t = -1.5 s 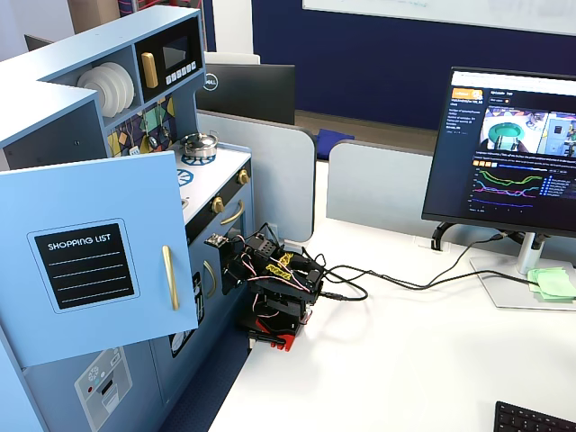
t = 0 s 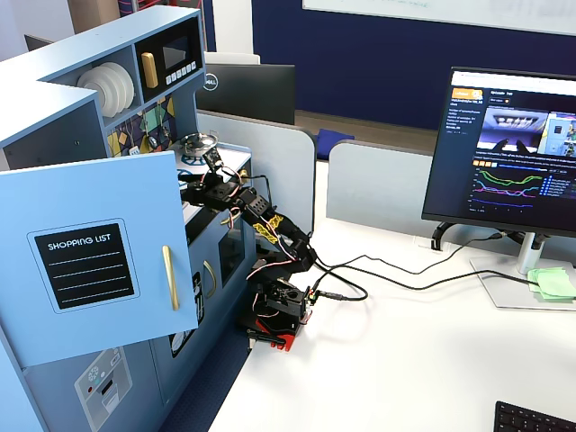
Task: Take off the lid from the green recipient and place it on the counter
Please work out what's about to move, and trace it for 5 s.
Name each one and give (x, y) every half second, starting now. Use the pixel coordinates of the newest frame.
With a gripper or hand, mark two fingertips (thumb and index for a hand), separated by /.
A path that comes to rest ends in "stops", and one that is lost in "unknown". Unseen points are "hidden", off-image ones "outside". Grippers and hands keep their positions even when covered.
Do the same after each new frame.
green lid: hidden hidden hidden hidden (168, 152) (177, 155) (186, 171) (186, 177) stops
black robot gripper: (177, 177)/(175, 195) (164, 180)/(162, 197) (158, 184)/(156, 199) (157, 186)/(155, 195) (171, 167)/(169, 173) (190, 158)/(185, 163) (198, 174)/(190, 178) (201, 177)/(187, 184) (206, 182)/(183, 193) (213, 210)/(192, 220) (222, 261)/(214, 265)
human hand: outside outside (573, 399)/(563, 345) outside outside (574, 364)/(568, 327) (563, 375)/(549, 339) (558, 384)/(548, 342) (561, 388)/(555, 338) outside outside

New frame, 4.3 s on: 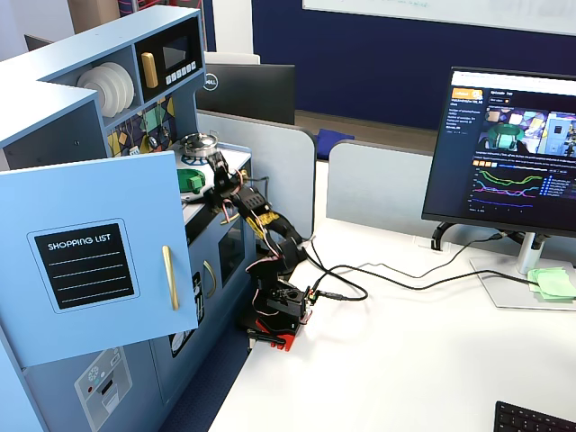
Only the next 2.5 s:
black robot gripper: (209, 190)/(184, 202) (218, 240)/(205, 247) (226, 282)/(222, 284) (226, 285)/(223, 288) (226, 289)/(224, 292) (226, 292)/(224, 295)

